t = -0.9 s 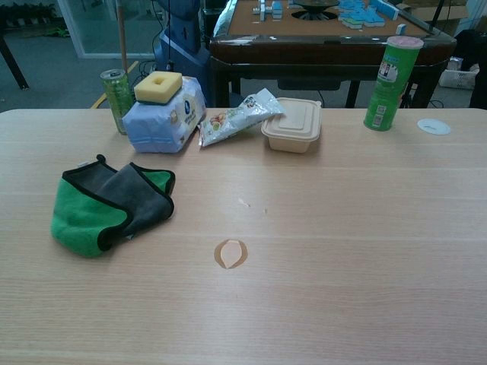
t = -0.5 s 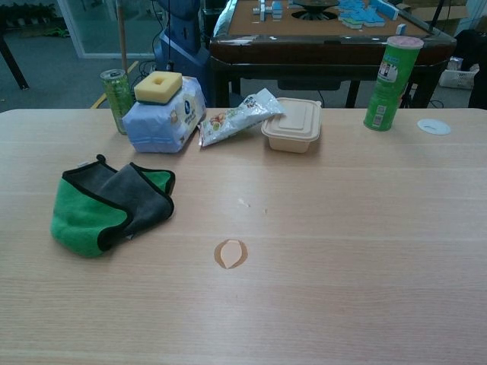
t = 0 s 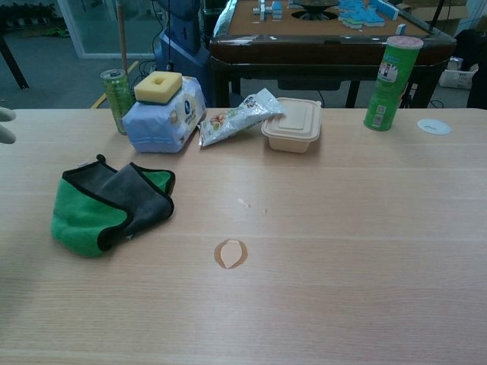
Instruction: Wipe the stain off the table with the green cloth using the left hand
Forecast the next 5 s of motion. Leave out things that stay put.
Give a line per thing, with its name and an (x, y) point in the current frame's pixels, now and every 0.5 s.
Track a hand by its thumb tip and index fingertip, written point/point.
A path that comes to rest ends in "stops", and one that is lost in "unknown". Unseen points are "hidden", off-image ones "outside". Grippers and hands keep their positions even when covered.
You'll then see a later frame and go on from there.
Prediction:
green and grey cloth: (111, 205) (111, 205) (111, 205) (111, 206) (109, 210) (100, 220) (104, 228) (147, 230) (205, 241) (227, 258) (214, 237)
left robot hand: (0, 194)/(14, 141) (52, 208)/(103, 154) (75, 211)/(127, 157) (89, 220)/(140, 175) (95, 227)/(139, 191) (96, 230)/(120, 201) (105, 230)/(114, 204) (147, 226)/(149, 197) (205, 236)/(202, 206) (230, 251)/(228, 222) (214, 231)/(213, 206)

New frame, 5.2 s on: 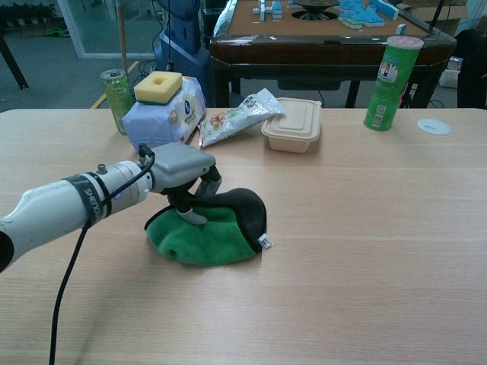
green and grey cloth: (208, 228) (208, 230) (229, 272) (231, 277) (212, 242) (177, 204) (154, 180) (144, 178) (139, 192) stops
left robot hand: (206, 221)/(205, 198) (209, 229)/(209, 202) (237, 288)/(239, 258) (233, 284)/(236, 255) (211, 242)/(213, 217) (175, 201)/(175, 177) (151, 170)/(152, 147) (135, 156)/(145, 118) (102, 155)/(122, 90) (40, 154)/(59, 80) outside

